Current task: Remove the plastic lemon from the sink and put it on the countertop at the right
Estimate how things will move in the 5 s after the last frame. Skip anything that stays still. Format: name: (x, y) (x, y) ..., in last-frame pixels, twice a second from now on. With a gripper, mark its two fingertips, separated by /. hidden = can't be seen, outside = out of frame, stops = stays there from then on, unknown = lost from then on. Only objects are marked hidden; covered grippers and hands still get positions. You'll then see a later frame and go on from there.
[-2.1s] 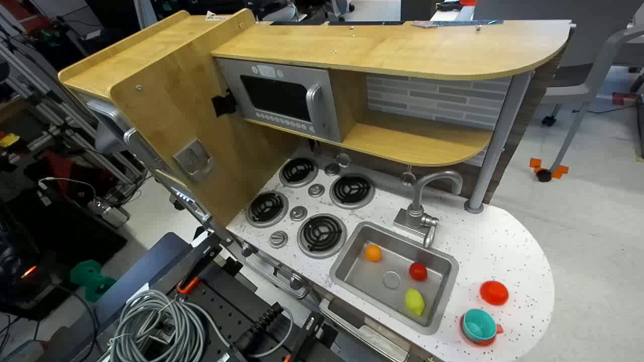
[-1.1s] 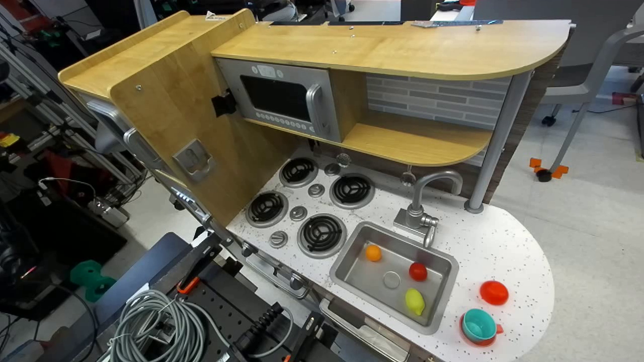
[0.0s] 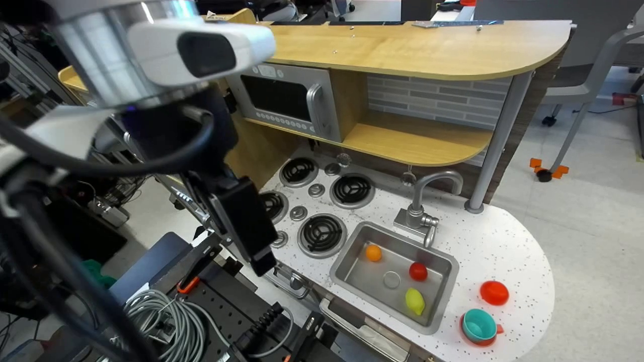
gripper: (268, 268)/(233, 232) (335, 284)/(297, 250) (390, 298)/(351, 263) (408, 310)/(373, 277) (424, 311)/(390, 283) (432, 313)/(397, 291) (431, 310)/(397, 293) (426, 303)/(405, 294) (422, 310)/(400, 299) (409, 300)/(387, 287) (419, 270)/(397, 255)

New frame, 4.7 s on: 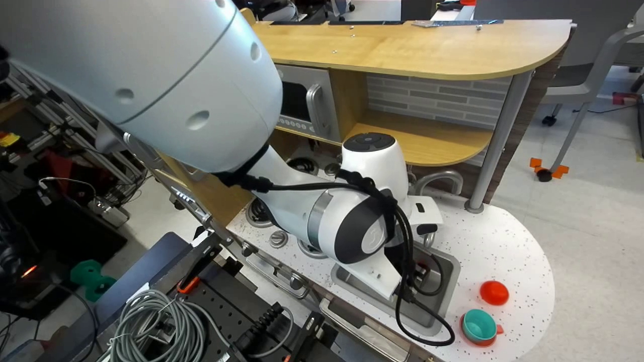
yellow plastic lemon: hidden hidden hidden hidden hidden hidden hidden hidden (494, 264) (511, 277) (512, 289)
gripper: (409, 291)/(387, 278) (427, 263)/(405, 247) (469, 271)/(444, 249) (509, 290)/(482, 262) (512, 278)/(490, 250) (499, 256)/(481, 233) (506, 270)/(488, 247) (506, 280)/(487, 257) (507, 270)/(488, 249) (529, 287)/(506, 265) (529, 299)/(505, 277)

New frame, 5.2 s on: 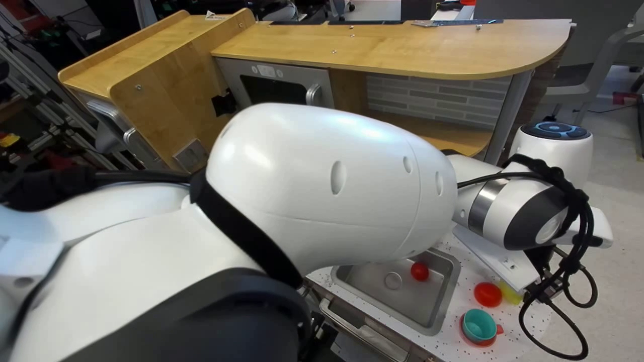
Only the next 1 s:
gripper: (529, 301)/(504, 280) (539, 309)/(500, 275) (538, 295)/(499, 259)

